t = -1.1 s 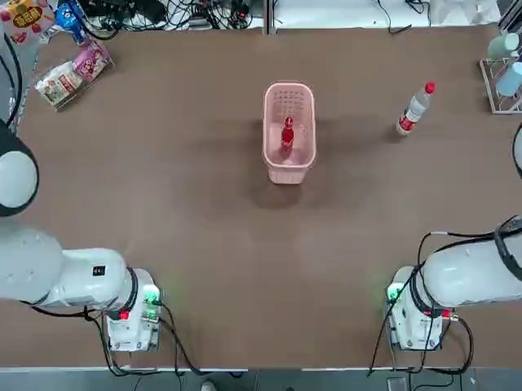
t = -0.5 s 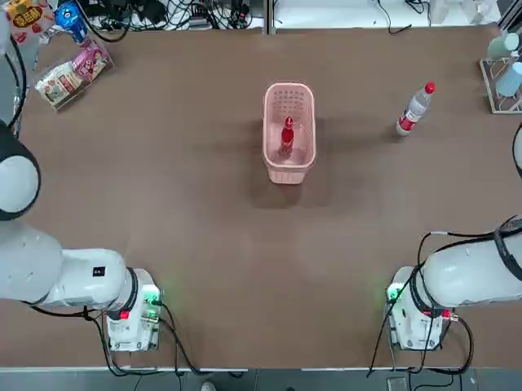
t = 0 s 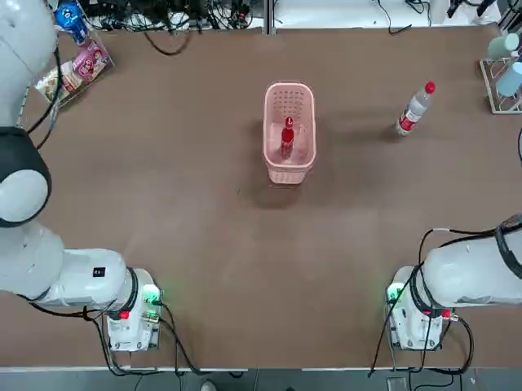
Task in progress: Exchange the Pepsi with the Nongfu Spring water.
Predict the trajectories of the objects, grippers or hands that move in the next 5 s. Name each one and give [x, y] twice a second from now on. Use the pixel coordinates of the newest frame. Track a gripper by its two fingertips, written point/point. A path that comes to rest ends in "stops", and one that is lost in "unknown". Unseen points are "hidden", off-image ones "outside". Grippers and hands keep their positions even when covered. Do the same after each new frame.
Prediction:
small red cola bottle: [287, 138] [287, 138] [287, 138] [287, 137] [286, 137] [286, 135] [278, 96] [223, 68] [170, 67] [158, 89] [164, 116]
clear water bottle with red cap: [414, 110] [414, 110] [414, 110] [414, 110] [414, 110] [414, 110] [414, 110] [414, 112] [397, 96] [354, 90] [302, 99]
left gripper: [169, 32]/[198, 30] [234, 85]/[262, 85] [270, 117]/[295, 119] [277, 124]/[295, 125] [281, 123]/[293, 124] [281, 121]/[293, 122] [272, 76]/[284, 76] [214, 43]/[226, 42] [157, 42]/[169, 40] [145, 68]/[157, 65] [153, 98]/[163, 95]
right gripper: [449, 16]/[479, 15] [431, 56]/[457, 54] [418, 86]/[441, 83] [418, 88]/[440, 85] [417, 91]/[438, 88] [422, 90]/[435, 91] [423, 89]/[435, 91] [422, 88]/[434, 91] [403, 68]/[416, 69] [356, 62]/[369, 63] [299, 75]/[312, 76]

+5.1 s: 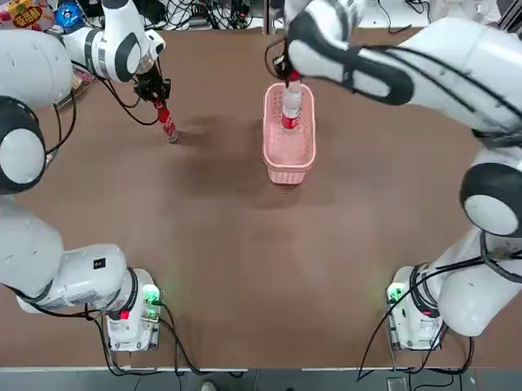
clear water bottle with red cap: [291, 101] [287, 117] [282, 134] [286, 135] stops
left gripper: [154, 104]/[165, 101] [145, 97]/[163, 94] [135, 90]/[162, 88] [115, 60]/[141, 57] [95, 30]/[121, 26] [87, 18]/[113, 14] stops
right gripper: [287, 77]/[300, 78] [281, 94]/[294, 95] [276, 112]/[289, 112] [274, 111]/[293, 111] [273, 110]/[297, 110] [271, 87]/[297, 87] [299, 52]/[324, 52] [381, 23]/[408, 20] outside outside outside

